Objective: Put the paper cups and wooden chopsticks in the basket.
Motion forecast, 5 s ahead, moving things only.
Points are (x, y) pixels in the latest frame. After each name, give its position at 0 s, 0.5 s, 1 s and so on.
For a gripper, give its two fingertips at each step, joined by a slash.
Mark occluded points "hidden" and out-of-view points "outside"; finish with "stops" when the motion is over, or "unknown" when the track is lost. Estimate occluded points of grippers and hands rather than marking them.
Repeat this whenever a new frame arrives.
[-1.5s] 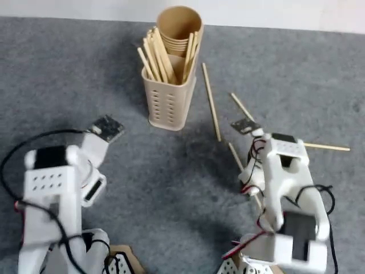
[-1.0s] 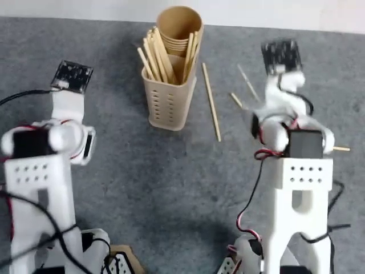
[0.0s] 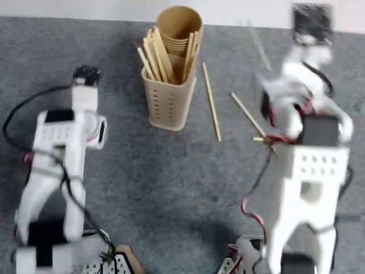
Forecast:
wooden chopstick: (270, 71) (266, 97) (263, 123) (259, 122) (254, 125) (248, 132) (248, 132) (248, 131) (249, 102) (236, 37) (181, 16)
wooden chopstick: (254, 124) (254, 124) (254, 124) (254, 124) (254, 124) (254, 124) (254, 124) (257, 128) (253, 103) (239, 38) (186, 20)
left gripper: (95, 152)/(86, 150) (104, 153)/(94, 149) (112, 154)/(103, 147) (107, 156)/(98, 153) (106, 155)/(95, 153) stops
right gripper: (269, 78)/(275, 76) (265, 104)/(270, 103) (260, 131)/(265, 130) (255, 127)/(261, 126) (253, 131)/(261, 129) (253, 146)/(263, 140) (249, 141)/(266, 130) (251, 139)/(264, 130) (250, 111)/(257, 108) (233, 46)/(241, 45) (189, 13)/(200, 11)

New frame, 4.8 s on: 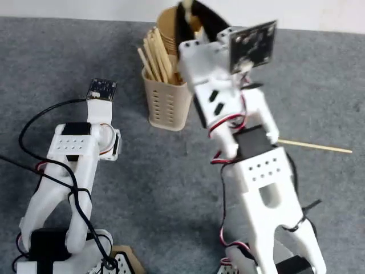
wooden chopstick: (188, 11) (172, 23) (156, 35) (141, 47) stops
wooden chopstick: (189, 13) (182, 32) (175, 52) (168, 72) stops
wooden chopstick: (303, 144) (303, 144) (303, 144) (303, 144) (303, 144) (303, 144) (303, 144) (303, 144) (303, 143) (302, 125) (238, 32)
right gripper: (182, 3)/(192, 1) (200, 28)/(213, 26) (217, 52)/(234, 52) (235, 77)/(254, 77) (280, 149)/(288, 133) (284, 151)/(288, 135) (287, 149)/(290, 135) (290, 146)/(292, 139) (290, 144)/(292, 139) (291, 124)/(294, 120) (238, 25)/(244, 23)

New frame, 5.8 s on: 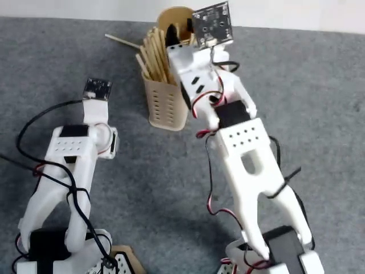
wooden chopstick: (175, 64) (164, 71) stops
wooden chopstick: (212, 102) (212, 102) (212, 102) (212, 102) (212, 102) (214, 102) (222, 90) (223, 36) (184, 13) (171, 36) (175, 53)
left gripper: (103, 156)/(93, 155) (105, 106)/(94, 106) (120, 80)/(110, 81) (117, 74)/(106, 75) (96, 70)/(85, 71) (75, 68)/(64, 70) (57, 69)/(46, 72) (55, 69)/(44, 72) (55, 69)/(44, 72) (55, 69)/(44, 72) (40, 75)/(29, 79)
right gripper: (172, 25)/(190, 19) (204, 69)/(224, 66) (219, 117)/(238, 114) (217, 130)/(235, 126) (215, 128)/(232, 124) (216, 125)/(229, 122) (222, 110)/(228, 109) (222, 53)/(227, 51) (180, 10)/(188, 8) (169, 42)/(176, 39) (193, 74)/(199, 72)

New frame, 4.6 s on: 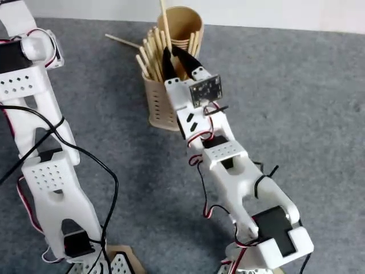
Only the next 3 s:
wooden chopstick: (169, 41) (176, 57) (184, 72) stops
left gripper: (55, 69)/(44, 72) (36, 76)/(26, 81) (17, 83)/(7, 90) (58, 155)/(53, 158) (75, 180)/(82, 181) (82, 194)/(86, 195) (85, 201)/(88, 201)
right gripper: (167, 48)/(173, 45) (200, 80)/(205, 79) (233, 113)/(237, 112) (235, 146)/(239, 145) (235, 175)/(239, 174) (234, 190)/(238, 189) (234, 191)/(238, 190)

